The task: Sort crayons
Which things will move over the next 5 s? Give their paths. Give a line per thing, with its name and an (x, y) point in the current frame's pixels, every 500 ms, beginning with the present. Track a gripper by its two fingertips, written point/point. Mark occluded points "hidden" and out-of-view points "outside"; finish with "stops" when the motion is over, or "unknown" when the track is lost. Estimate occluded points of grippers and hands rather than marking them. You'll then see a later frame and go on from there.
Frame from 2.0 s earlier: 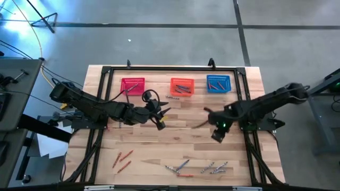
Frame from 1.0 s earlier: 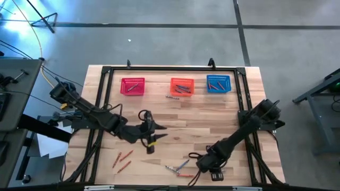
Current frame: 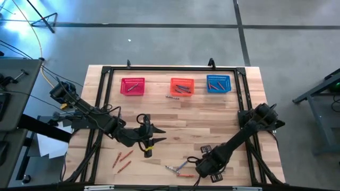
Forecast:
silver crayon: hidden hidden hidden hidden (204, 107) (205, 91) (201, 82) (192, 81) (187, 89) (184, 93) (182, 95)
robot's left gripper: (166, 133)/(167, 138) (166, 133)/(167, 138) (166, 133)/(167, 138) (166, 133)/(166, 138) (157, 110)/(159, 114) (146, 82)/(150, 85) (170, 82)/(172, 86) (180, 95)/(181, 101) (180, 93)/(181, 99) (180, 93)/(181, 101) (180, 90)/(181, 98)
robot's right gripper: (209, 170)/(207, 165) (208, 166)/(206, 162) (207, 163)/(207, 163) (202, 139)/(202, 139) (204, 105)/(204, 105) (209, 90)/(209, 90) (201, 85)/(201, 85) (193, 80)/(193, 80) (187, 89)/(187, 88) (186, 93)/(186, 93) (181, 95)/(181, 95)

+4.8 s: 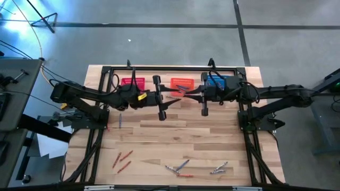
silver crayon: (183, 95) (180, 95) (177, 95) (178, 95) (179, 95) (175, 85) hidden hidden (137, 90) stops
robot's left gripper: (180, 90)/(181, 98) (180, 90)/(181, 98) (180, 90)/(181, 98) (181, 93)/(181, 95) (181, 94)/(181, 94) (180, 87)/(180, 87) (151, 66)/(151, 66) (135, 74)/(135, 74) (134, 82)/(134, 82) (134, 81)/(136, 82) (143, 85)/(145, 87)
robot's right gripper: (184, 94)/(184, 94) (181, 94)/(181, 94) (178, 95)/(178, 95) (177, 96)/(177, 96) (177, 96)/(177, 94) (182, 91)/(183, 84) (191, 96)/(192, 91) (191, 97)/(193, 92) (191, 98)/(193, 92) (190, 100)/(191, 95) (190, 101)/(191, 95)

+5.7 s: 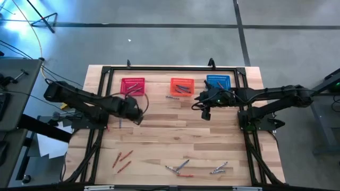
blue crayon: (120, 121) hidden hidden hidden hidden hidden (168, 95) (175, 85) (182, 82) (183, 86) (183, 89)
robot's left gripper: (131, 112)/(134, 113) (120, 121)/(123, 122) (118, 123)/(121, 124) (119, 124)/(121, 124) (124, 123)/(124, 123) (150, 112)/(150, 112) (167, 97)/(167, 97) (174, 85)/(174, 85) (181, 85)/(181, 85) (181, 84)/(182, 85) (182, 97)/(183, 100)

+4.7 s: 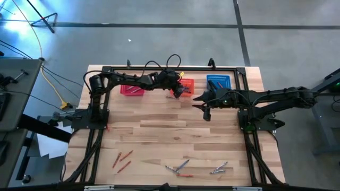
robot's left gripper: (181, 84)/(182, 86) (170, 103)/(171, 105) (167, 97)/(167, 99) (164, 96)/(164, 99) (167, 94)/(168, 98) (168, 93)/(168, 97) (168, 94)/(169, 98) (169, 93)/(170, 97) (168, 94)/(169, 98) (168, 97)/(168, 100) (167, 99)/(167, 99)

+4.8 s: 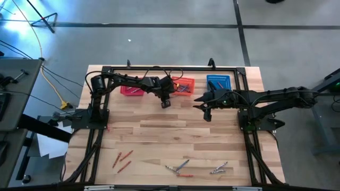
silver crayon: (171, 96) (172, 99) hidden hidden (142, 71) (140, 75) (140, 77) hidden hidden hidden hidden
robot's left gripper: (167, 99)/(167, 100) (167, 103)/(167, 103) (155, 102)/(155, 102) (143, 86)/(143, 86) (140, 74)/(140, 74) (141, 80)/(141, 80) (141, 80)/(141, 80) (131, 77)/(131, 77) (130, 81)/(130, 81) (130, 85)/(130, 85) (129, 85)/(129, 85)

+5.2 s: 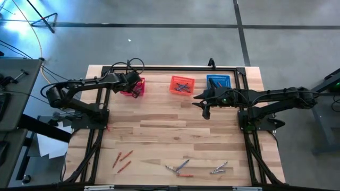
robot's left gripper: (129, 85)/(130, 86) (131, 83)/(134, 85) (140, 115)/(142, 117) (133, 140)/(135, 142) (138, 156)/(139, 159) (154, 156)/(155, 159) (166, 145)/(167, 148) (172, 145)/(173, 148) (160, 159)/(161, 163) (147, 169)/(148, 173) (135, 169)/(137, 172)
robot's right gripper: (192, 103)/(193, 98) (193, 103)/(194, 98) (193, 103)/(194, 99) (192, 105)/(193, 100) (187, 107)/(188, 102) (187, 114)/(188, 109) (188, 120)/(189, 115) stops

